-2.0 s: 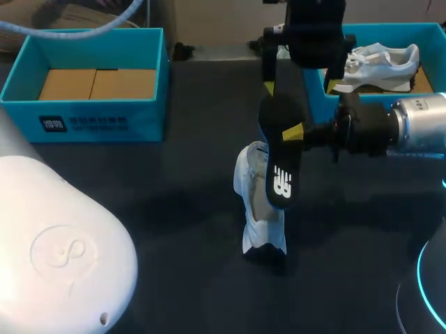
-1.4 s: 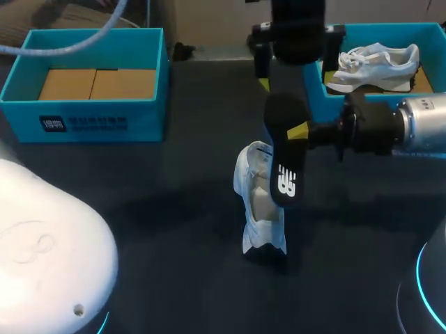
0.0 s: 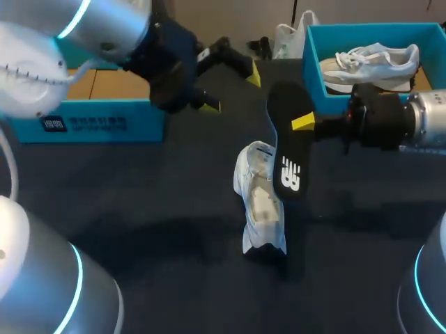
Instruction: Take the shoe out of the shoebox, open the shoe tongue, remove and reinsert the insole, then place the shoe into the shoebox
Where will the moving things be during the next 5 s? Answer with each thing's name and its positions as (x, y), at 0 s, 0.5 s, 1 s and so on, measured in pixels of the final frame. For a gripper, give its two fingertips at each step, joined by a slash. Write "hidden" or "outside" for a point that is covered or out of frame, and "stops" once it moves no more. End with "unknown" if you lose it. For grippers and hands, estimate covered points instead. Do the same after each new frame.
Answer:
black insole with white logo: (291, 139) (293, 141) (287, 140) (275, 142) (266, 144) (265, 144) (265, 145) (264, 148) (255, 160) (248, 170) (245, 177)
robot's left gripper: (257, 83)/(221, 106) (245, 84)/(222, 111) (243, 95)/(228, 126) (253, 101)/(245, 130) (269, 106)/(265, 126) (275, 110)/(272, 121) (273, 115)/(273, 118) (273, 120)/(273, 122) (264, 132)/(264, 135) (256, 146)/(256, 149) (256, 150)/(256, 152)
robot's right gripper: (292, 129)/(292, 130) (294, 131)/(294, 132) (289, 129)/(289, 130) (276, 132)/(276, 133) (267, 131)/(267, 133) (265, 131)/(265, 132) (266, 130)/(266, 132) (268, 129)/(269, 138) (299, 126)/(299, 155) (328, 134)/(327, 163) (330, 134)/(331, 164)

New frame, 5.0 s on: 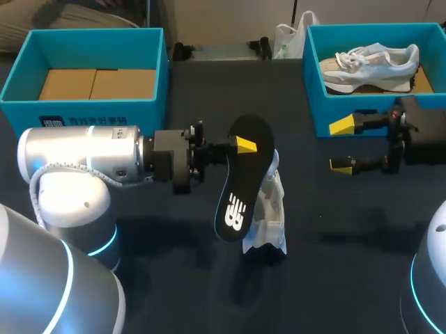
black insole with white logo: (245, 177) (240, 176) (236, 175) (231, 174) (231, 174) (230, 174) (229, 181) (235, 198) (242, 213) (246, 218) (249, 215)
robot's left gripper: (256, 150)/(256, 152) (253, 154)/(253, 157) (248, 153)/(248, 156) (248, 154)/(248, 156) (248, 154)/(248, 156) (248, 154)/(248, 156) (248, 163)/(248, 166) (250, 187)/(250, 190) (255, 201)/(255, 203) stops
robot's right gripper: (330, 134)/(331, 164) (322, 135)/(326, 154) (319, 156)/(324, 152) (322, 166)/(320, 142) (319, 165)/(315, 134) (314, 165)/(307, 130) (312, 177)/(305, 139) (306, 201)/(297, 164) (301, 207)/(293, 171) (301, 218)/(292, 182) (304, 219)/(297, 183)

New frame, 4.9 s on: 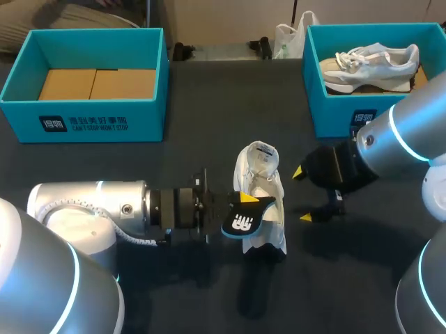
black insole with white logo: (248, 216) (254, 212) (257, 210) (261, 207) (264, 205) (265, 204) (266, 207) (267, 209) (266, 200) (265, 198) (265, 195)
robot's left gripper: (258, 203)/(258, 206) (264, 201)/(264, 203) (267, 206)/(266, 208) (267, 208)/(267, 211) (269, 203)/(269, 205) (268, 202)/(268, 205) (273, 186)/(272, 206) (268, 200)/(267, 211) (265, 207)/(265, 209) (269, 195)/(268, 207) (268, 198)/(267, 211)

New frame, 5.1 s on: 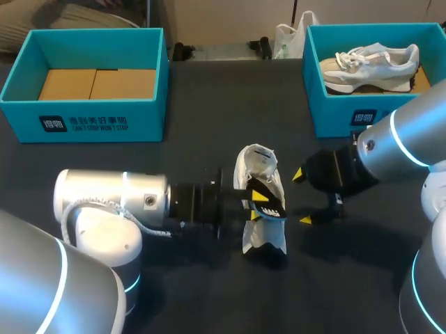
robot's left gripper: (267, 201)/(267, 211) (267, 205)/(267, 207) (270, 195)/(269, 209) (270, 198)/(269, 216) (267, 209)/(267, 213) (267, 209)/(267, 210) (272, 199)/(270, 213) (269, 212)/(269, 215) (271, 206)/(270, 212) (269, 191)/(264, 215) (263, 179)/(252, 213)

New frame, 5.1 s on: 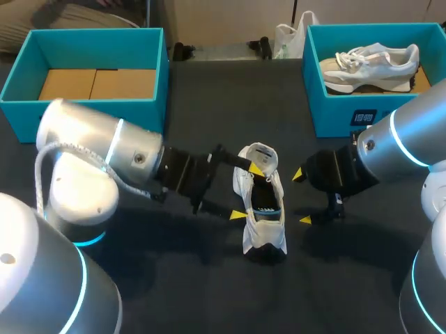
robot's left gripper: (262, 178)/(248, 213) (262, 170)/(237, 204) (260, 168)/(227, 194) (261, 170)/(225, 193) (261, 171)/(234, 185) (257, 194)/(256, 194) (260, 199)/(259, 199) (264, 205)/(264, 205) (268, 203)/(267, 204) (265, 201)/(265, 202) (268, 209)/(268, 209)
robot's right gripper: (304, 220)/(297, 183) (309, 214)/(302, 178) (331, 195)/(324, 160) (364, 173)/(353, 139) (384, 153)/(371, 119) stops

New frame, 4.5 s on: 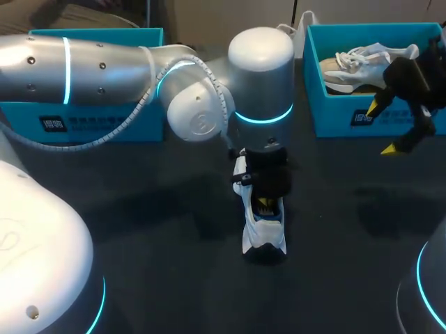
robot's left gripper: (265, 201)/(265, 202) (268, 209)/(268, 209) (271, 218)/(271, 218) (271, 216)/(271, 216) (272, 229)/(271, 229) (272, 226)/(271, 226) (269, 198)/(268, 198) (272, 194)/(254, 197) (279, 192)/(242, 195) (283, 184)/(245, 187) (278, 154)/(241, 157)

